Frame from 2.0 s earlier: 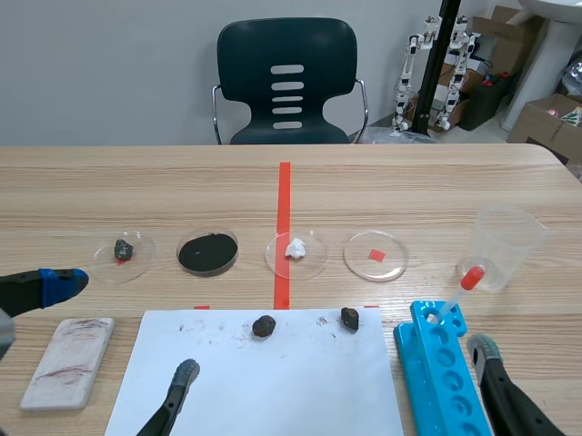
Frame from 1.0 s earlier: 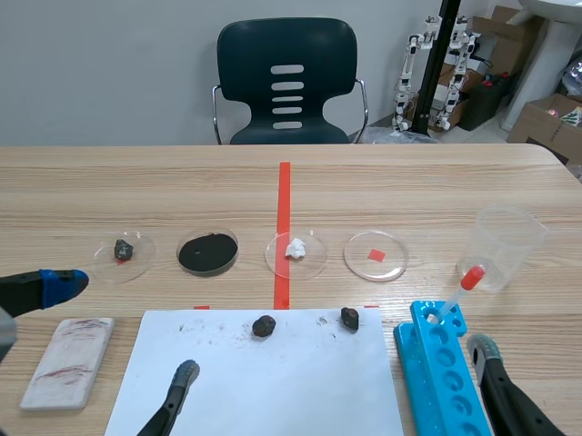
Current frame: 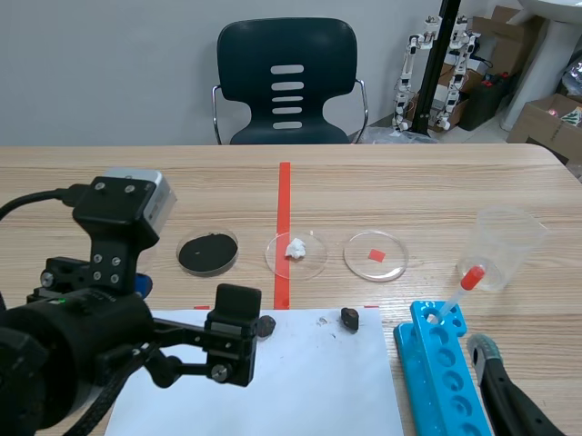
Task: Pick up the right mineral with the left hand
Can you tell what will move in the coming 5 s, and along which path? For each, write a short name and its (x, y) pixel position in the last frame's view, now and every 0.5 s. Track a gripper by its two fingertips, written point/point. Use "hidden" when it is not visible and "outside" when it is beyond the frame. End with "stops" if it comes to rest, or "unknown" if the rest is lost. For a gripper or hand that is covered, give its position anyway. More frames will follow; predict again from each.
robot's left gripper: (151, 287)/(242, 297) (209, 288)/(291, 303) (280, 281)/(356, 306) (307, 276)/(376, 309) (311, 277)/(376, 312) (314, 287)/(377, 324) (320, 292)/(370, 321) (326, 298)/(366, 315) (330, 306)/(357, 318) (336, 308)/(346, 312) (336, 308)/(346, 313)

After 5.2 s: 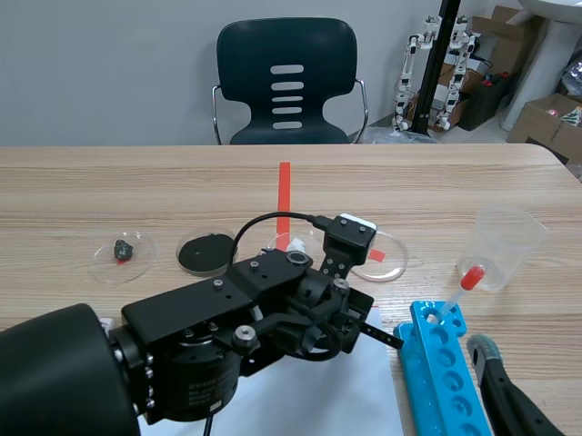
dark brown mineral: hidden hidden hidden (35, 250) (68, 299) (91, 312) (93, 312) (96, 313) stops
robot's left gripper: (329, 303)/(339, 307) (259, 252)/(271, 253) (99, 221)/(113, 220) (24, 257)/(43, 257) (52, 303)/(70, 307) (79, 317)/(95, 324) (79, 316)/(95, 323) (84, 318)/(100, 326) stops

